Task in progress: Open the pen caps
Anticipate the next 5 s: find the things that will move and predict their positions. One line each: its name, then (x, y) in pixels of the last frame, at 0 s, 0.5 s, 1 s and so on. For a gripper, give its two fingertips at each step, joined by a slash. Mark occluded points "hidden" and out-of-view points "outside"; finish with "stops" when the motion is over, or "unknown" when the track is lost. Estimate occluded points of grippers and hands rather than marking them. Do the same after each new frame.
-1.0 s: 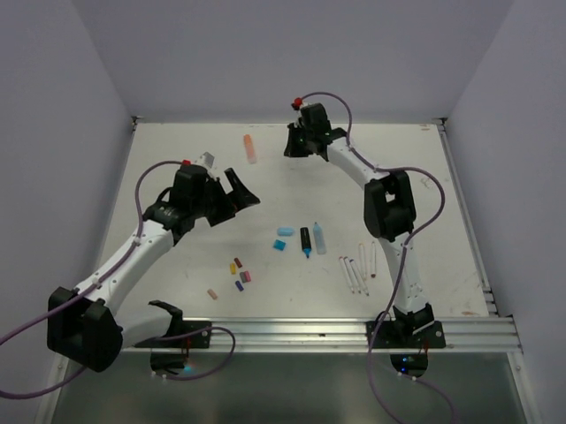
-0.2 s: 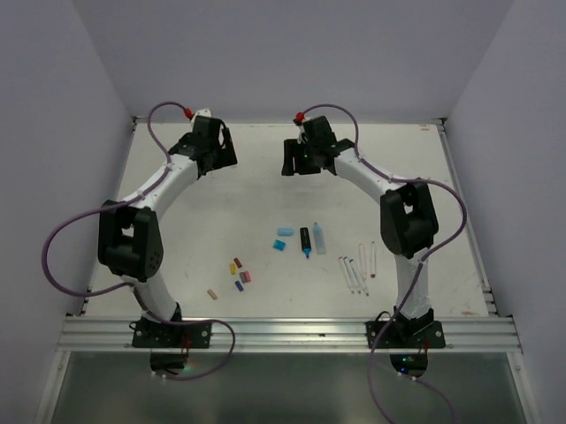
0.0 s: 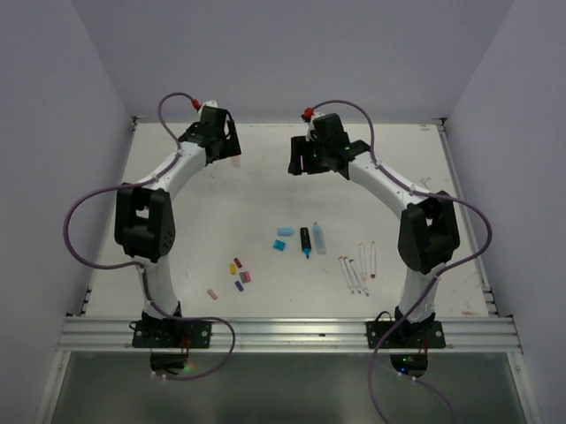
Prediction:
orange highlighter body: (234, 154) hidden hidden hidden hidden (241, 143) (273, 180) (283, 197) (281, 196) (277, 197) (283, 207)
orange highlighter cap: hidden hidden hidden hidden hidden (242, 130) (278, 166) (288, 181) (287, 180) (282, 179) (284, 190)
robot's left gripper: (207, 157)/(233, 151) (221, 159)/(244, 154) (228, 159)/(245, 154) (223, 160)/(237, 158) (235, 159)/(238, 158) (238, 152)/(242, 151) (275, 194)/(279, 194) (280, 205)/(285, 205) (279, 203)/(283, 203) (276, 205)/(280, 205) (261, 198)/(278, 202)
robot's right gripper: (290, 170)/(306, 168) (305, 185)/(322, 183) (319, 186)/(336, 184) (324, 185)/(341, 183) (328, 185)/(346, 183) (321, 190)/(342, 190) (301, 178)/(316, 184) (282, 187)/(292, 192) (279, 194)/(288, 198) (273, 196)/(276, 197) (283, 203)/(286, 204)

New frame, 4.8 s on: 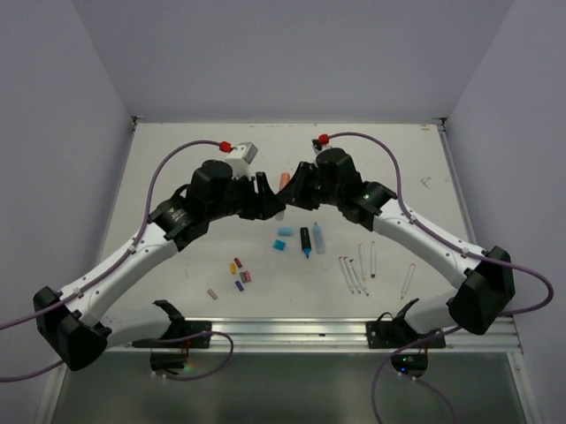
orange highlighter body: (282, 198) (286, 229) (285, 229) (285, 230) (293, 249) (309, 265) (330, 240) (335, 236) (333, 237) (327, 236) (325, 236)
orange highlighter cap: (285, 180) (281, 211) (281, 211) (280, 210) (274, 195) (265, 179) (261, 219) (263, 233) (273, 232) stops
robot's left gripper: (270, 203)/(284, 205) (266, 204)/(276, 207) (281, 207)/(282, 211) (282, 211)/(282, 211) (286, 207)/(287, 206) (270, 170)/(272, 169) (259, 227)/(264, 226) (266, 233)/(270, 232) (266, 231)/(273, 229) (264, 231)/(272, 229) (250, 217)/(273, 214)
robot's right gripper: (277, 197)/(280, 198) (279, 231)/(280, 231) (274, 231)/(275, 231) (274, 233)/(275, 233) (283, 244)/(285, 244) (302, 268)/(305, 268) (331, 233)/(335, 233) (331, 234)/(335, 234) (329, 234)/(332, 234) (323, 233)/(331, 233) (324, 230)/(340, 230)

